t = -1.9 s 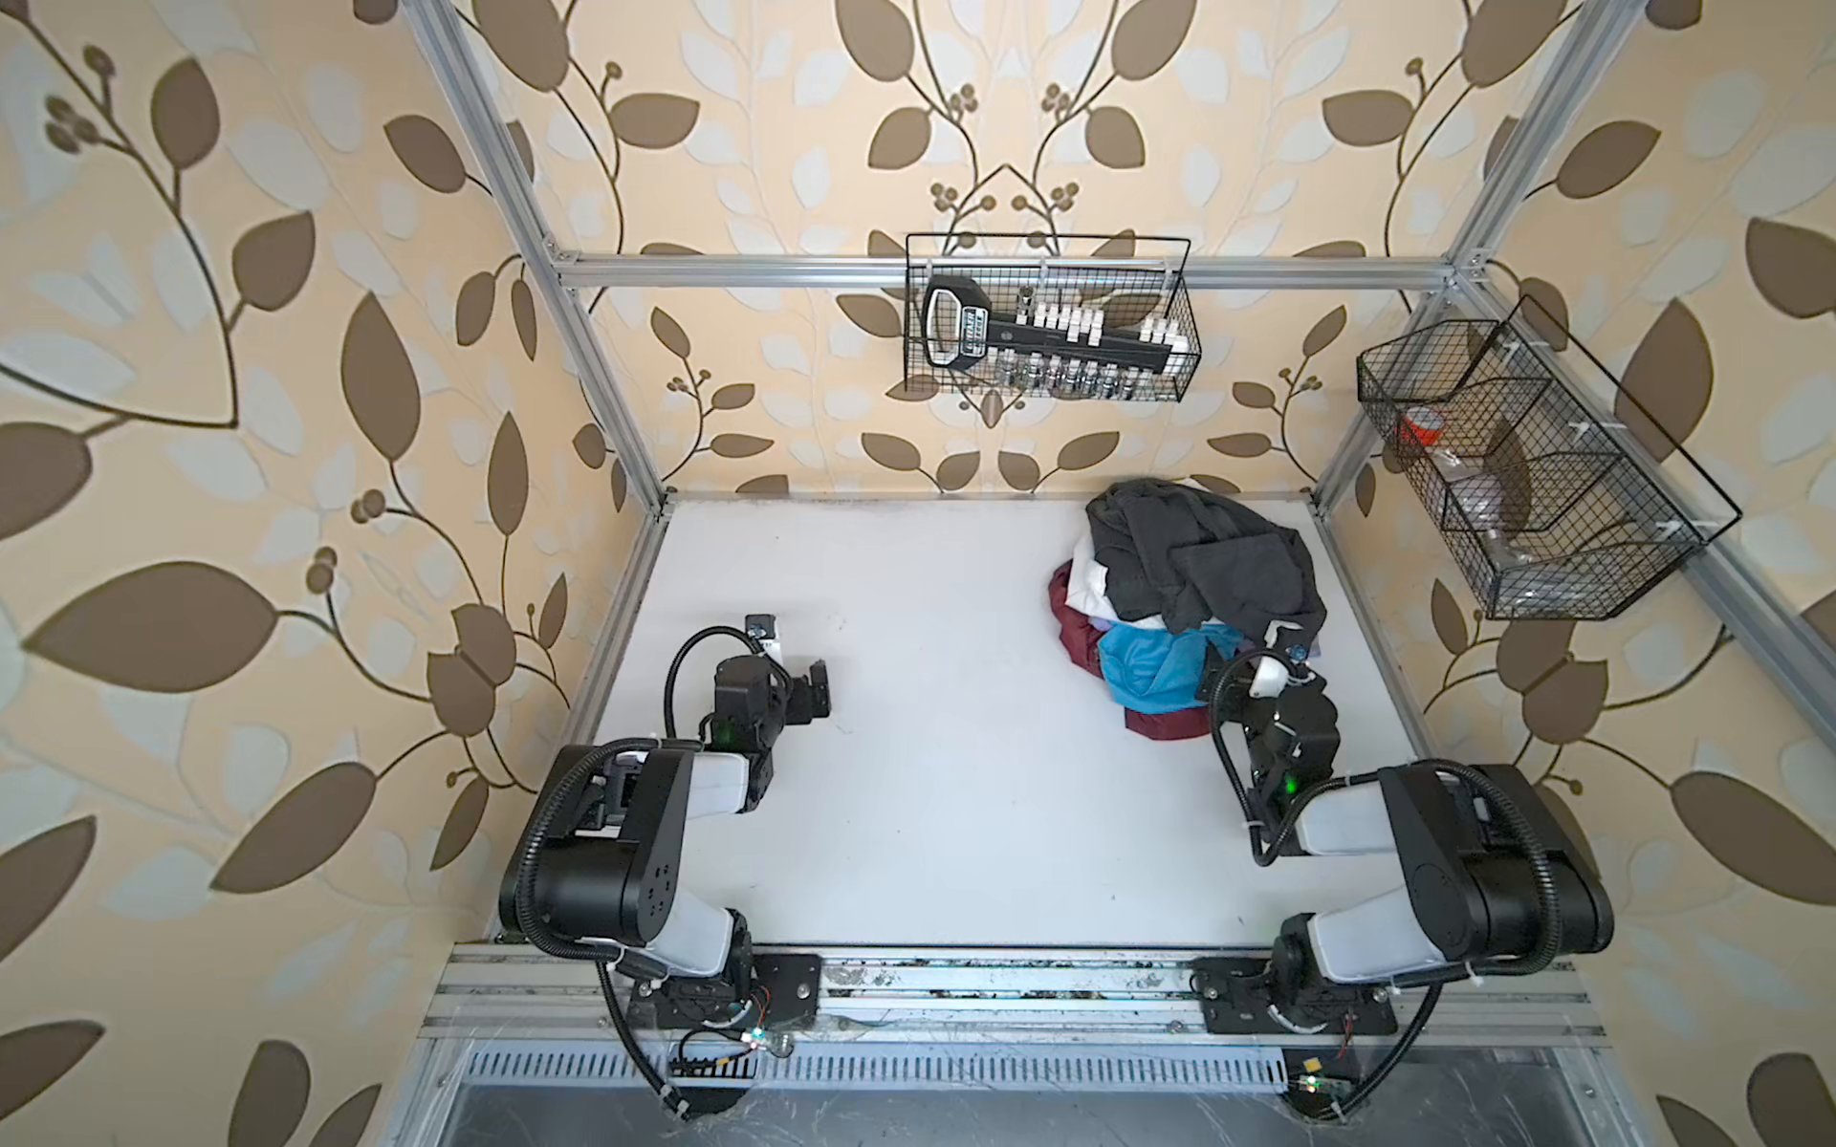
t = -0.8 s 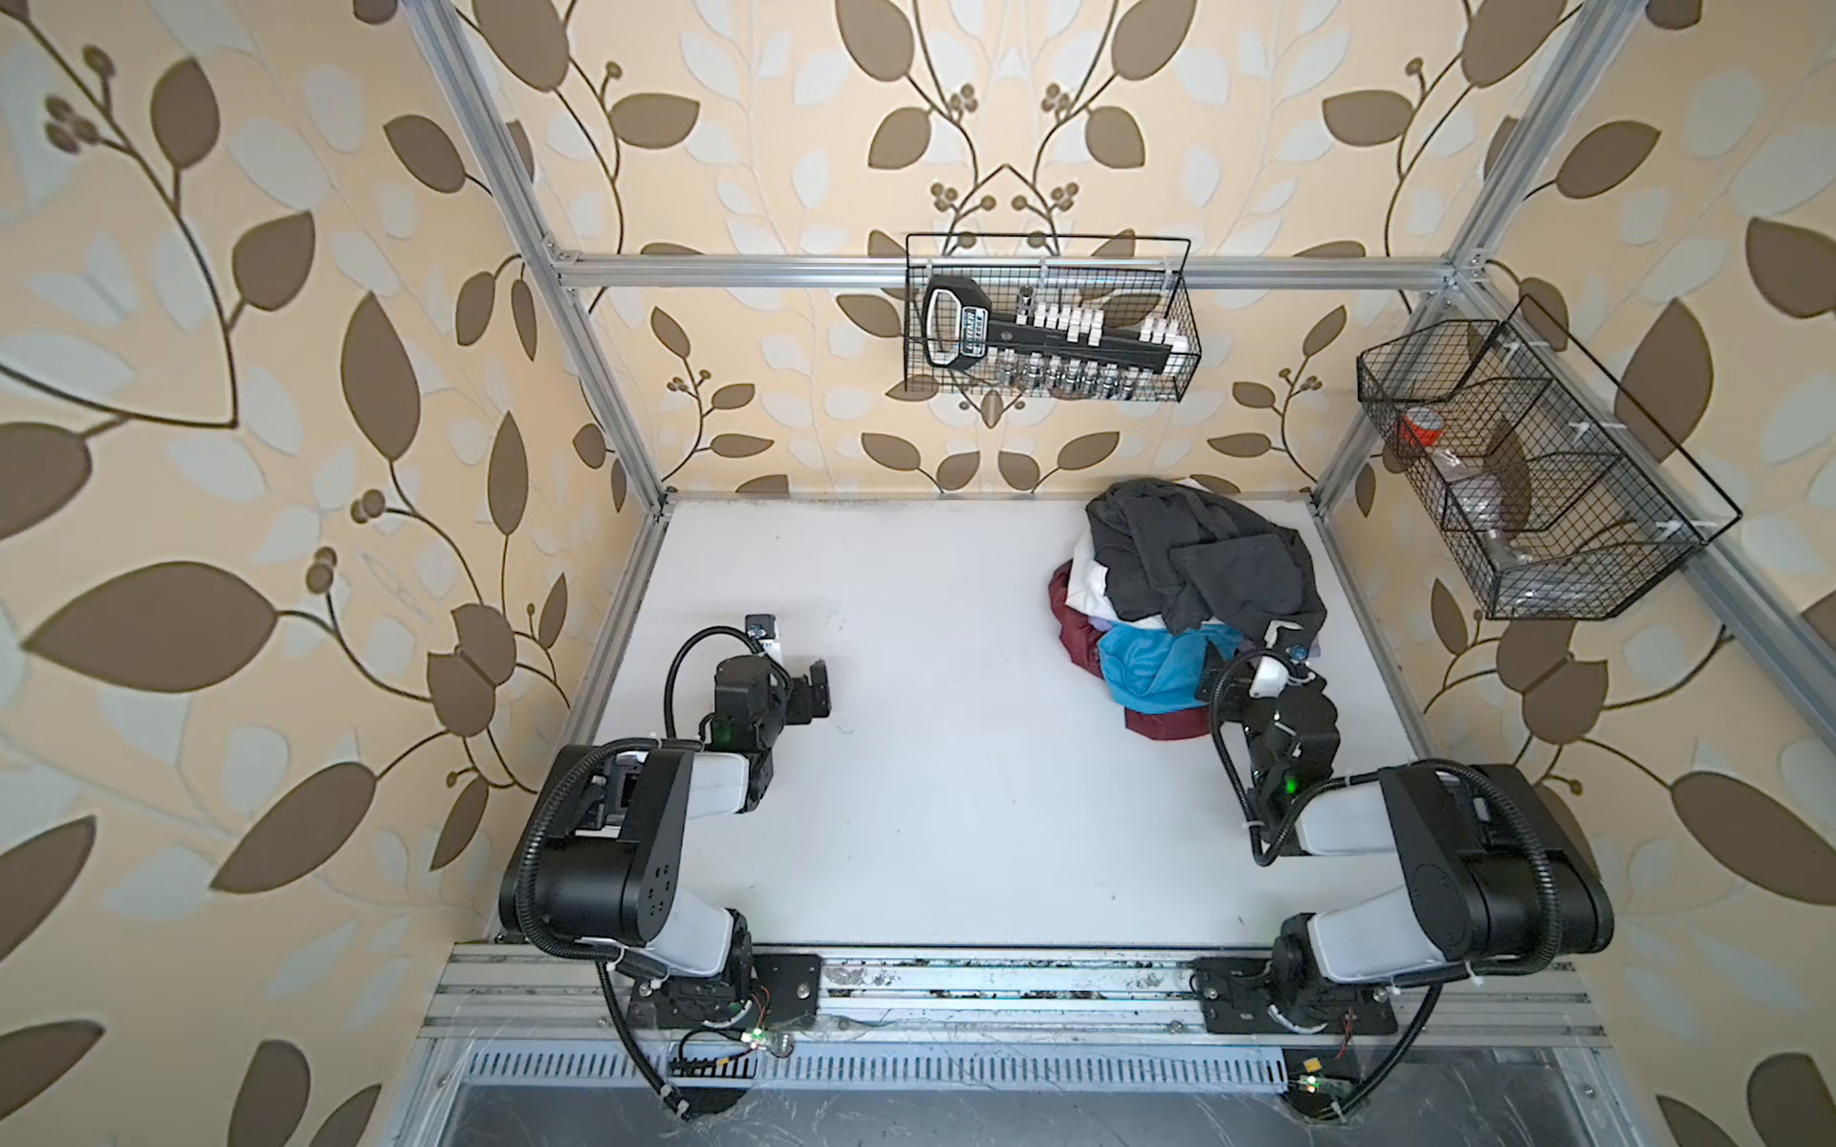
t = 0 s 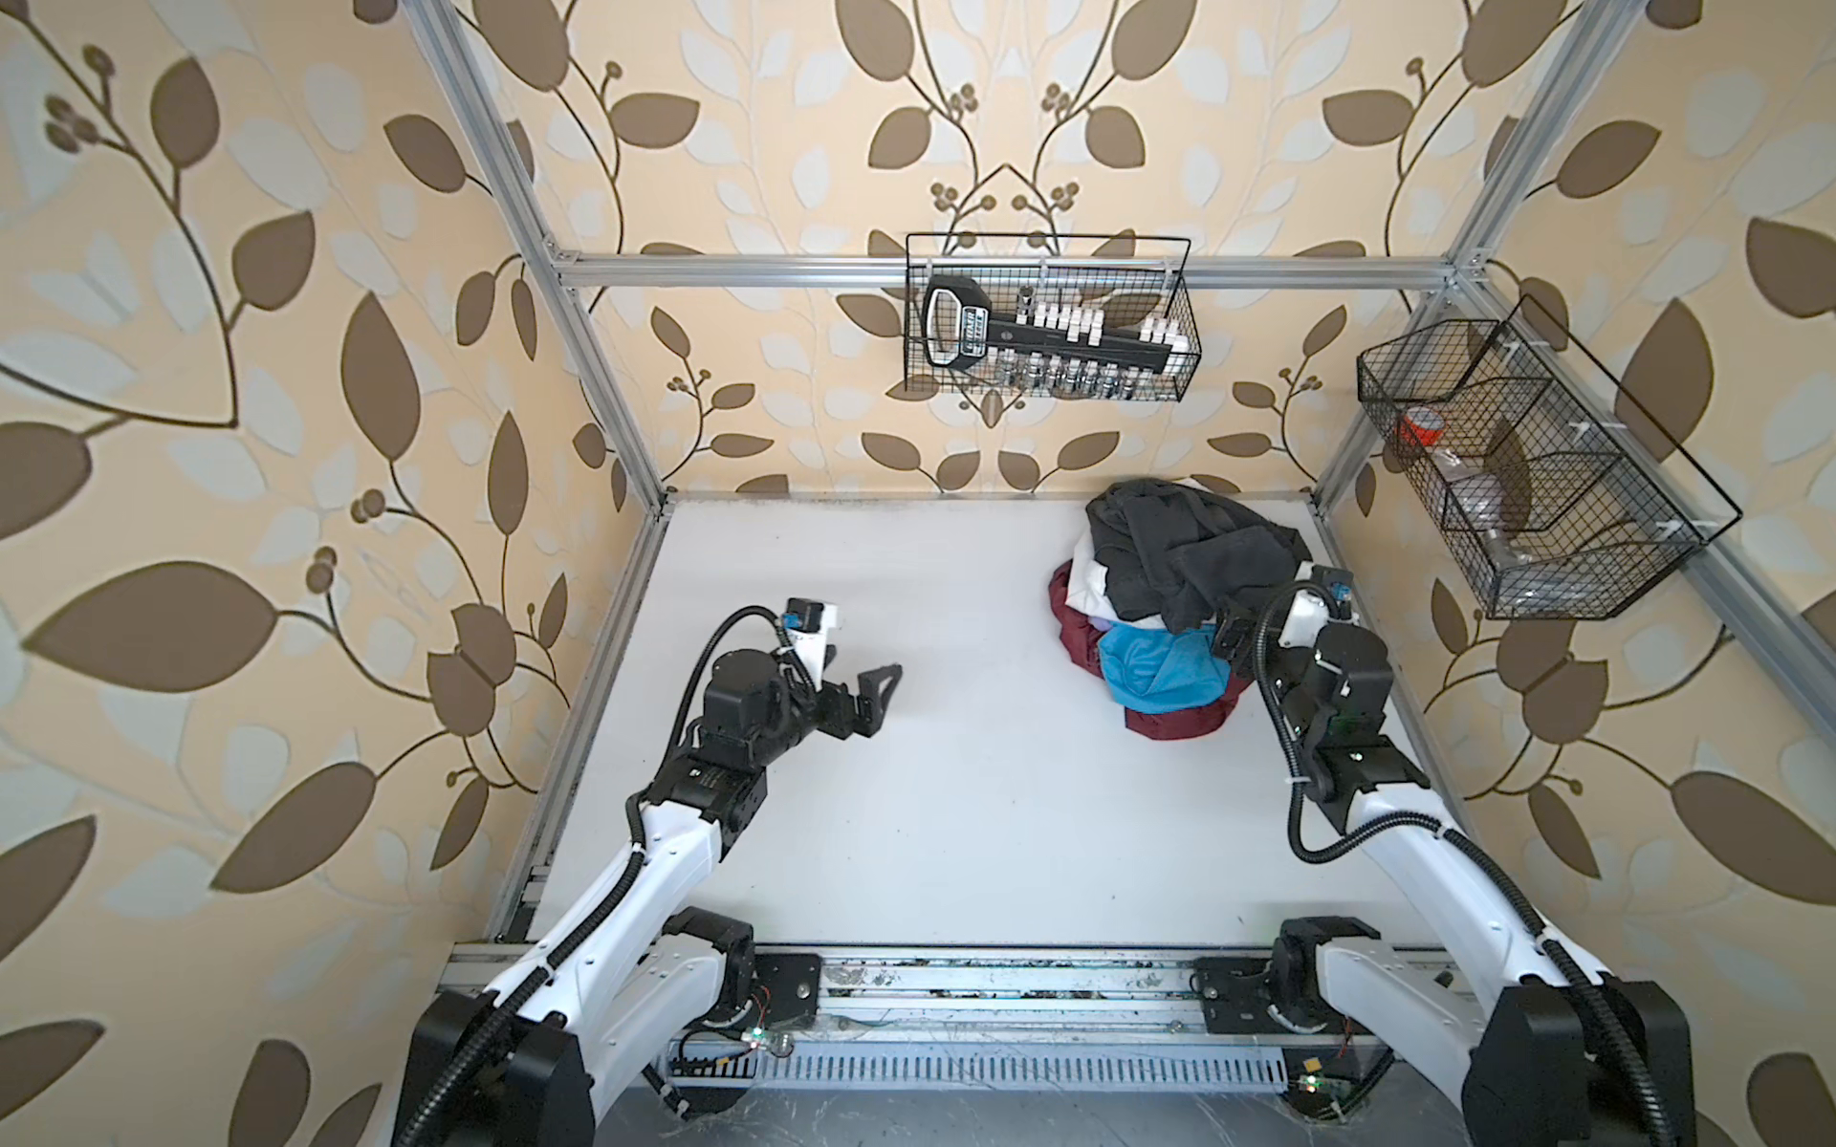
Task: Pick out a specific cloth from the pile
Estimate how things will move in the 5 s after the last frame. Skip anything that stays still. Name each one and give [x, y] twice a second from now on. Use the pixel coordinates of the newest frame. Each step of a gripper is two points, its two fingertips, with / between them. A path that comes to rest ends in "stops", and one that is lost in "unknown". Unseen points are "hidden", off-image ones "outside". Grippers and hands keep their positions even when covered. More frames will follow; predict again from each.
turquoise cloth: [1168, 662] [1168, 662] [1168, 662] [1168, 662] [1168, 662] [1168, 662] [1168, 662] [1167, 662] [1166, 656] [1171, 635] [1188, 601]
left gripper: [832, 648]/[898, 668] [904, 687]/[947, 725] [936, 708]/[970, 757] [938, 713]/[973, 764] stops
right gripper: [1225, 619]/[1280, 608] [1205, 630]/[1253, 614] [1186, 639]/[1232, 622] [1164, 656]/[1206, 641] [1152, 664]/[1188, 651] [1152, 659]/[1183, 649] [1160, 641]/[1195, 631] [1140, 661]/[1174, 650] [1142, 664]/[1161, 656] [1163, 630]/[1174, 625] [1197, 585]/[1209, 580]

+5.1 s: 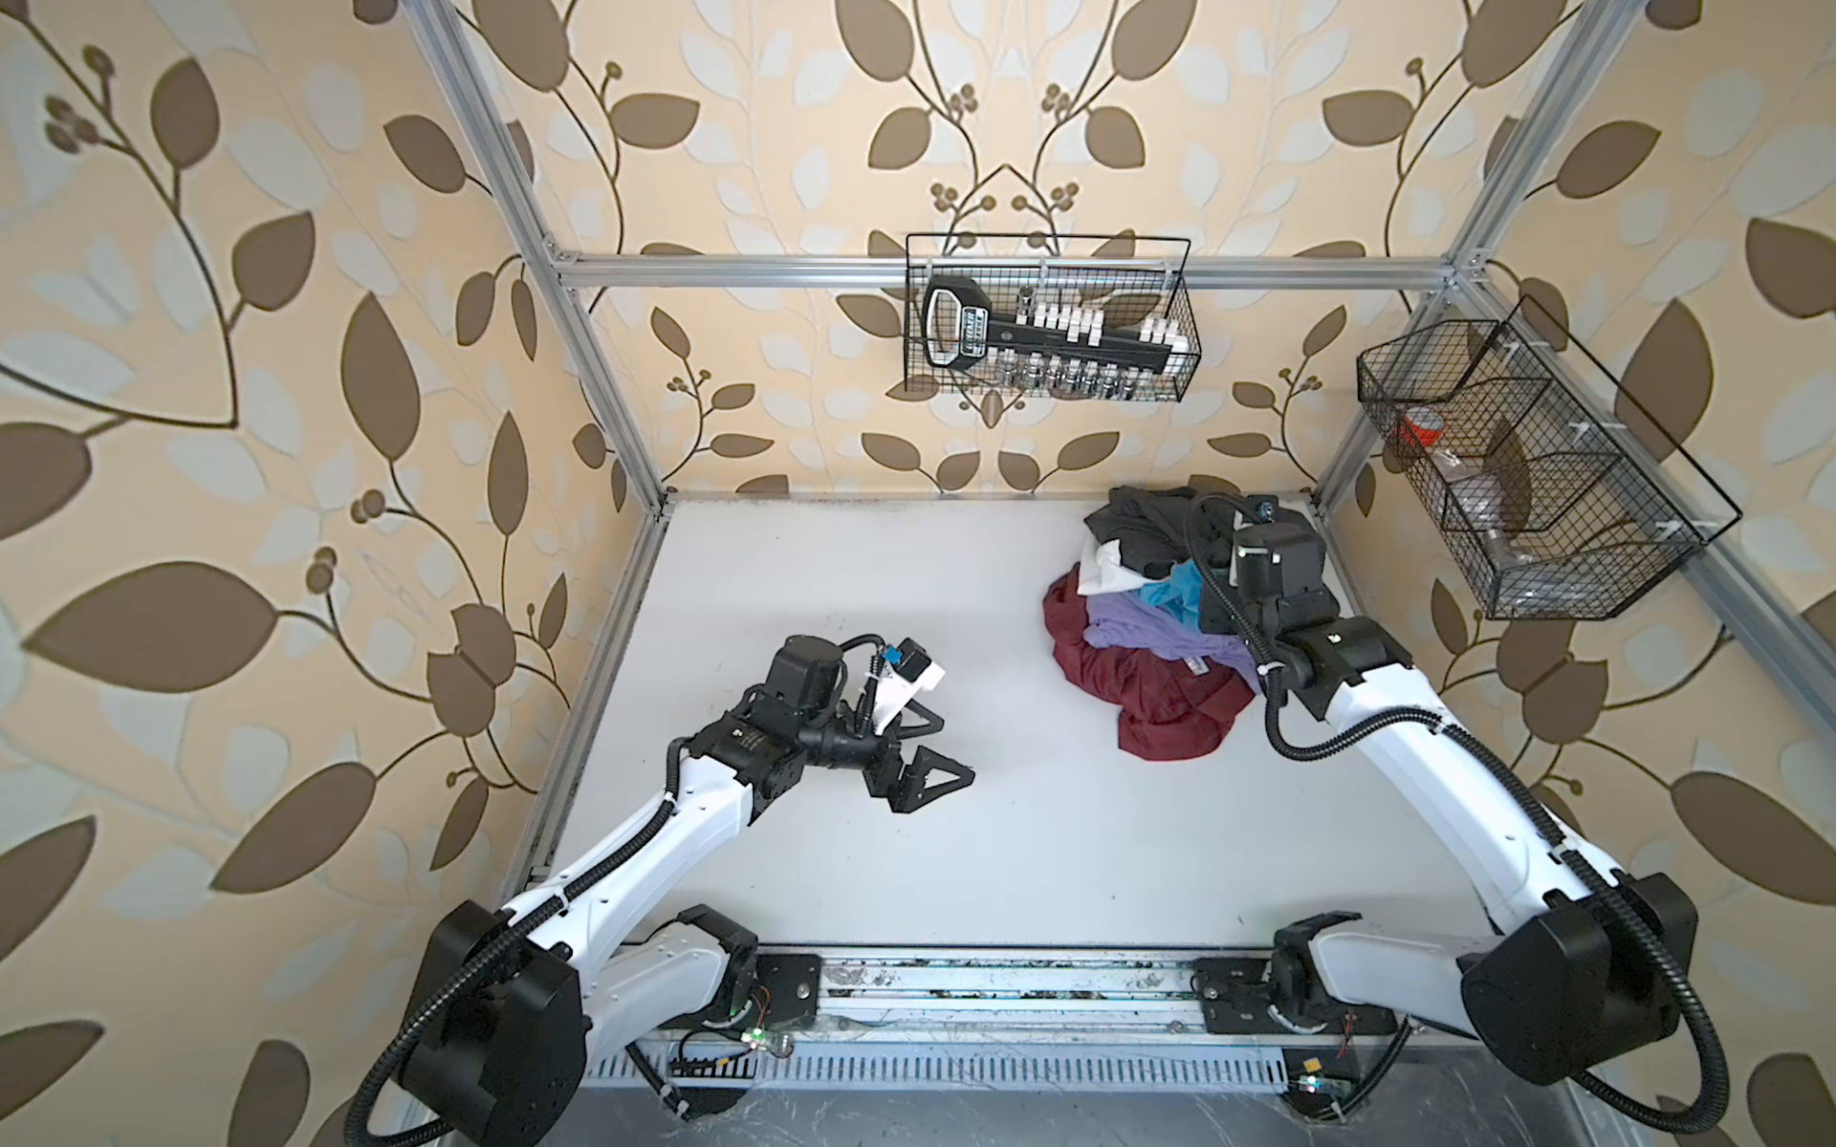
turquoise cloth: [1190, 596] [1204, 594] [1208, 578] [1205, 563] [1180, 548] [1138, 542] [1028, 546] [913, 592] [888, 639] [881, 666] [875, 663]
dark grey cloth: [1205, 545] [1208, 548] [1213, 545] [1219, 561] [1220, 581] [1221, 592] stops
maroon cloth: [1145, 680] [1145, 693] [1145, 699] [1145, 718] [1152, 743] stops
white cloth: [1125, 568] [1130, 570] [1152, 544] [1159, 553] [1156, 596] [1148, 617] stops
lavender cloth: [1168, 631] [1173, 639] [1179, 639] [1179, 650] [1175, 673] [1172, 684] stops
right gripper: [1202, 579]/[1213, 573] [1218, 571]/[1230, 565] [1235, 512]/[1247, 509] [1242, 454]/[1253, 451] [1214, 405]/[1225, 401] [1150, 370]/[1162, 364] [1018, 376]/[1030, 369] [900, 451]/[911, 442] [906, 555]/[915, 547] [909, 650]/[918, 642] [915, 659]/[923, 651]

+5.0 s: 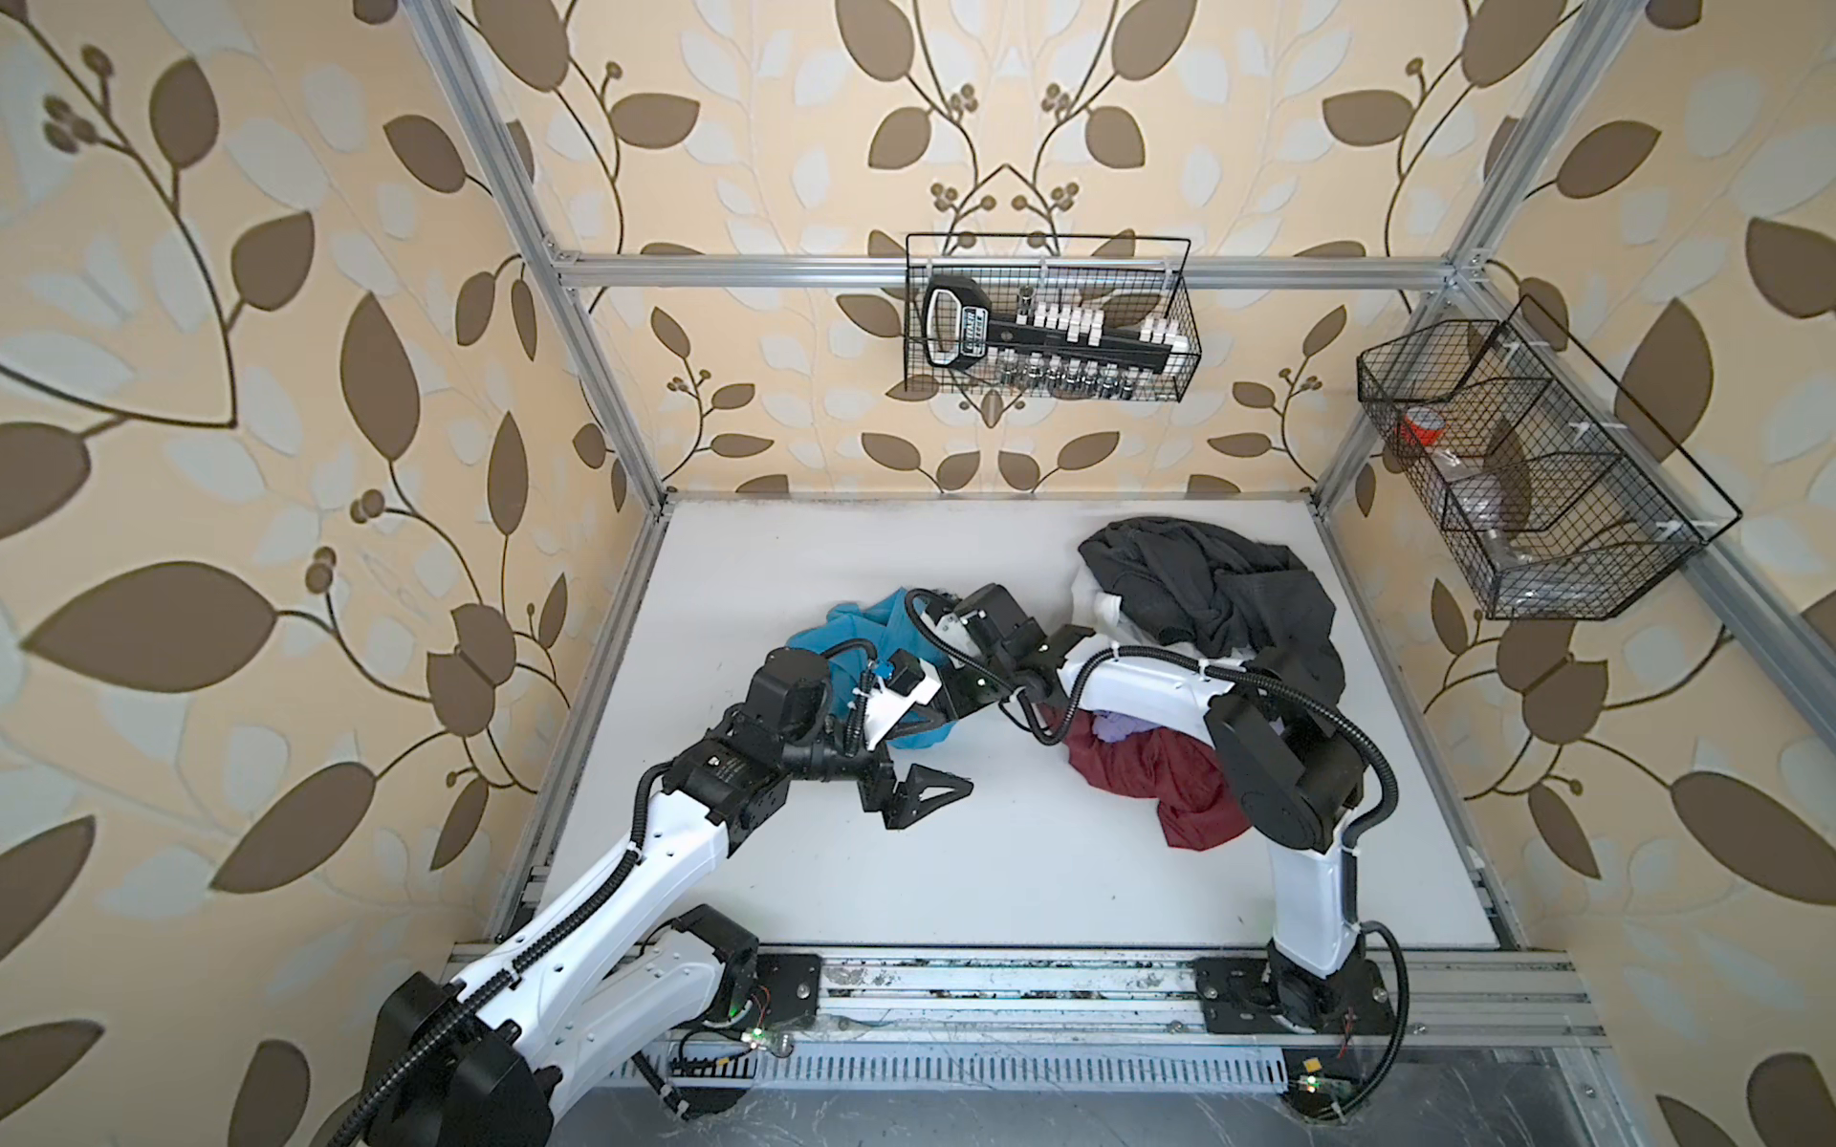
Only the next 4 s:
turquoise cloth: [875, 662] [843, 631] [809, 622] stops
left gripper: [941, 720]/[973, 786] [944, 717]/[973, 786] [944, 717]/[973, 786] [944, 717]/[973, 786] [944, 720]/[973, 791] [929, 705]/[970, 774] [776, 677]/[862, 693] [723, 676]/[815, 674] [730, 662]/[809, 661]
right gripper: [915, 660]/[924, 651] [875, 637]/[884, 628] [832, 651]/[841, 639] [823, 657]/[835, 639] [829, 665]/[852, 628] [1004, 614]/[1050, 588] [1155, 676]/[1227, 662] [1187, 674]/[1265, 668] [1196, 660]/[1265, 655]

